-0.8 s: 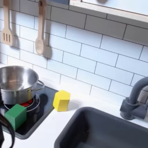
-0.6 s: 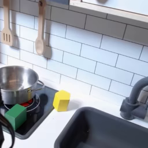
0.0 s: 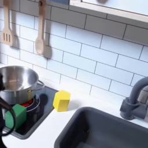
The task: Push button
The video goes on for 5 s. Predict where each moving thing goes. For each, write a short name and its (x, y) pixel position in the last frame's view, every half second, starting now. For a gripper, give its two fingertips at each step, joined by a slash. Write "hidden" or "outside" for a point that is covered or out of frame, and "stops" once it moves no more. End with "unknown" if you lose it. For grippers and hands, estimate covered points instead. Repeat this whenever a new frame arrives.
black robot gripper: outside outside outside (0, 89)/(2, 88) (3, 67)/(5, 67) (5, 47)/(8, 47) (7, 32)/(11, 33) (7, 20)/(11, 21) (7, 9)/(11, 9) (8, 3)/(12, 4) (10, 1)/(13, 2)

